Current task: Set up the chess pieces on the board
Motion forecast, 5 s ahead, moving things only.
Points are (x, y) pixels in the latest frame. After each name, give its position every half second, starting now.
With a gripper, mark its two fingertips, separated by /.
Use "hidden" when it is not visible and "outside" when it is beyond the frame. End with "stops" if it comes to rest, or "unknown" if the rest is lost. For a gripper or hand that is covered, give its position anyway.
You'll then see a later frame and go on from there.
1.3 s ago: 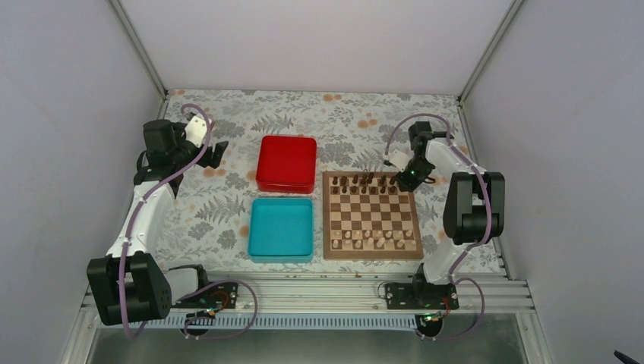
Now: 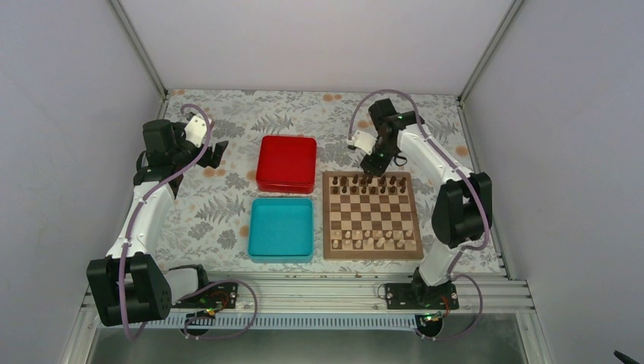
robot's right gripper: (367, 173)/(375, 160) (368, 173)/(373, 164) (369, 178)/(374, 170) (371, 178)/(375, 171) stops

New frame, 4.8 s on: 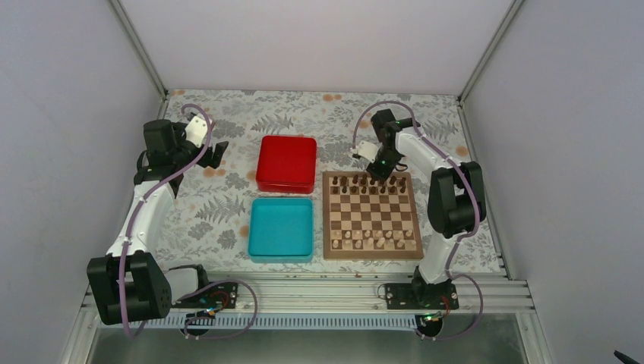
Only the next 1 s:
robot's right gripper: (375, 179)/(378, 175) (372, 178)/(381, 166) (376, 145)/(403, 123)

